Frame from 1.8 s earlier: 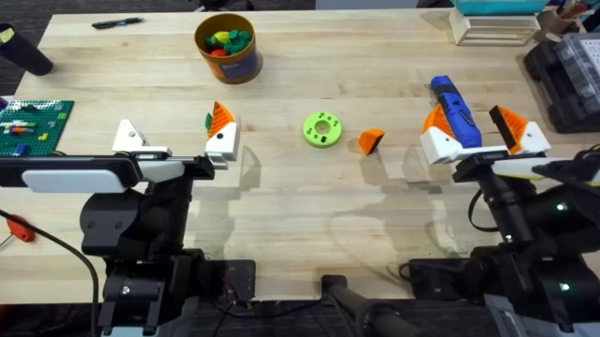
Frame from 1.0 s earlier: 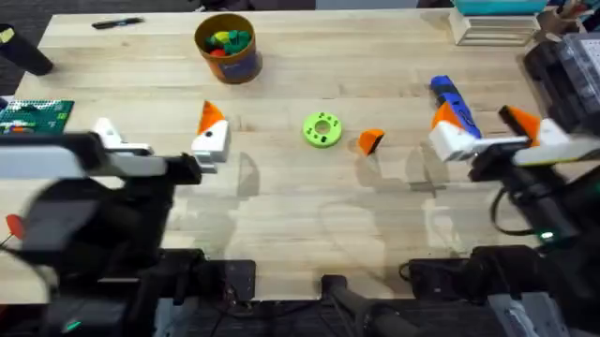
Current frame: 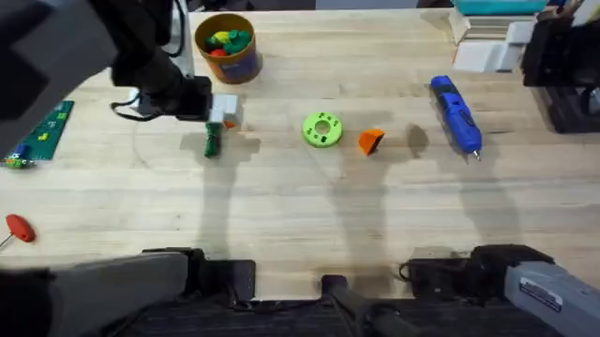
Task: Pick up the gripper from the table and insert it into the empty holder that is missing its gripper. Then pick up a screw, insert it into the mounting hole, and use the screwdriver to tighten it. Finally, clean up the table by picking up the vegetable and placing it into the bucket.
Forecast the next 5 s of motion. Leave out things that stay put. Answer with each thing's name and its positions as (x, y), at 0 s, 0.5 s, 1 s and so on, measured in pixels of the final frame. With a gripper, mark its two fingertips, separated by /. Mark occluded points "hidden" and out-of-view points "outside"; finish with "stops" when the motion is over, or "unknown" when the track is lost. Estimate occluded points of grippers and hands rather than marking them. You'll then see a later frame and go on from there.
robot's left gripper: (178, 121)/(224, 122) (207, 137)/(216, 137) (200, 139)/(236, 137) (255, 106)/(287, 104) (278, 93)/(310, 85) (283, 132)/(315, 160) (272, 133)/(306, 170) (283, 143)/(312, 188) stops
robot's right gripper: (463, 63)/(522, 64) (463, 67)/(521, 68) (463, 67)/(521, 68) (463, 67)/(521, 68) (463, 67)/(521, 68) (463, 67)/(521, 68) (463, 67)/(521, 68) (463, 67)/(521, 68) (462, 66)/(520, 67) (381, 92)/(420, 80) (361, 140)/(393, 122)

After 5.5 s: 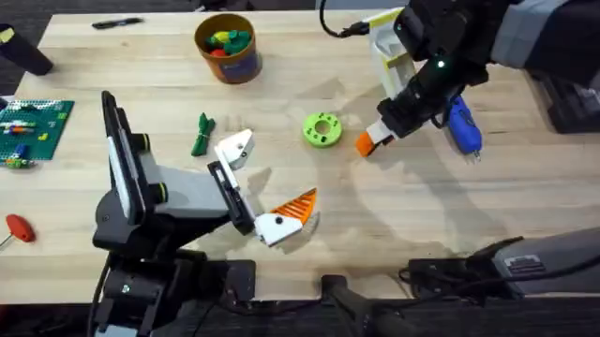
orange gripper finger: (367, 142) (339, 143) (311, 143) (293, 144) (290, 145) (288, 147) (283, 154) (281, 152) (278, 149) (276, 152) (271, 155)
robot's left gripper: (283, 144)/(312, 189) (283, 144)/(312, 189) (289, 150)/(315, 199) (289, 150)/(315, 199) (289, 150)/(315, 199) (289, 150)/(315, 199) (289, 150)/(315, 199) (289, 150)/(315, 199) (289, 150)/(315, 199) (289, 150)/(315, 199) (293, 154)/(316, 205)
robot's right gripper: (376, 140)/(376, 140) (364, 120)/(364, 120) (319, 132)/(319, 132) (304, 143)/(304, 143) (304, 157)/(304, 157) (301, 151)/(301, 151) (298, 158)/(298, 158) (295, 154)/(295, 154) (291, 154)/(291, 154) (290, 156)/(290, 156) (279, 161)/(279, 161)

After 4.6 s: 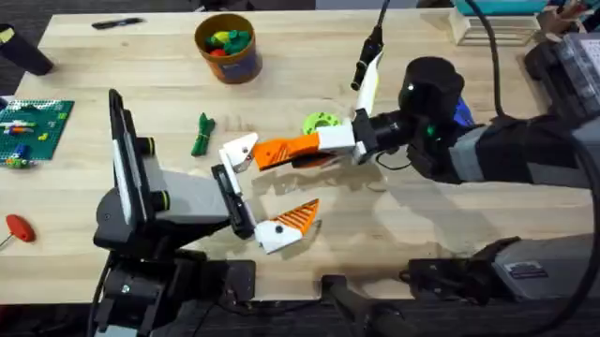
orange gripper finger: (276, 153) (270, 156) (264, 151) (262, 149) (266, 155) (271, 160) stops
robot's left gripper: (289, 150)/(315, 199) (293, 156)/(316, 207) (295, 158)/(316, 209) (285, 147)/(312, 195) (289, 151)/(313, 200) (297, 162)/(317, 215) stops
robot's right gripper: (289, 158)/(289, 158) (279, 160)/(279, 160) (273, 157)/(273, 157) (259, 149)/(259, 149) (255, 152)/(258, 155) (254, 147)/(258, 153) (304, 109)/(314, 120) (309, 143)/(326, 135) (319, 135)/(330, 126) (322, 134)/(327, 129) (316, 140)/(321, 134)

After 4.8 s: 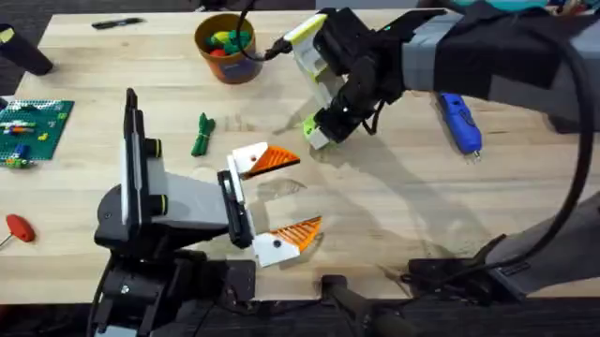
small black screw: hidden hidden hidden hidden hidden (319, 116) (318, 96) hidden hidden hidden hidden
robot's right gripper: (318, 138)/(323, 133) (315, 139)/(321, 134) (316, 140)/(321, 135) (320, 137)/(320, 137) (320, 132)/(320, 132) (316, 109)/(316, 109) (310, 73)/(310, 73) (248, 130)/(248, 130) (248, 134)/(248, 134) (248, 140)/(248, 140) (245, 146)/(245, 146)

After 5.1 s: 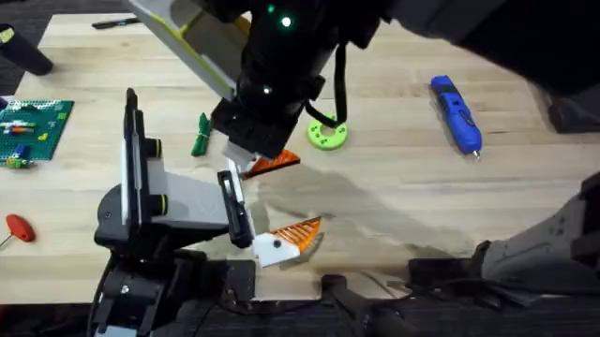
orange gripper finger: (271, 160) (271, 160) (271, 160) (271, 160) (271, 160) (271, 160) (275, 170) (282, 185) stops
robot's left gripper: (298, 163)/(318, 216) (298, 163)/(318, 216) (298, 163)/(318, 216) (298, 163)/(318, 216) (298, 163)/(318, 216) (298, 163)/(318, 216) (304, 180)/(310, 195) (307, 188)/(307, 188) stops
robot's right gripper: (245, 146)/(245, 146) (246, 147)/(246, 147) (246, 146)/(246, 146) (248, 146)/(248, 146) (250, 152)/(250, 152) (245, 160)/(259, 136) (241, 168)/(271, 118) (302, 114)/(347, 72) (399, 110)/(447, 95) (449, 102)/(493, 92) (434, 98)/(470, 86)

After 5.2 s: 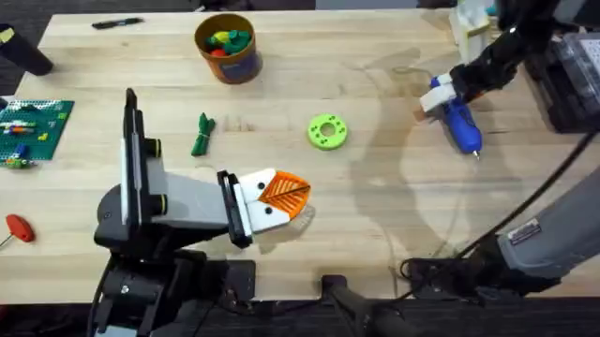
blue electric screwdriver: (457, 115) (446, 111) (448, 81) (436, 61) (394, 63) (338, 75) (283, 85) (245, 89) (229, 93) (223, 96) (226, 99)
robot's right gripper: (427, 110)/(460, 98) (442, 108)/(442, 108) (449, 100)/(449, 100) (442, 41)/(442, 41) (379, 37)/(379, 37) (338, 23)/(338, 23) (250, 38)/(250, 38) (224, 64)/(224, 64) (202, 82)/(202, 82) (203, 84)/(203, 84) (207, 89)/(207, 89)

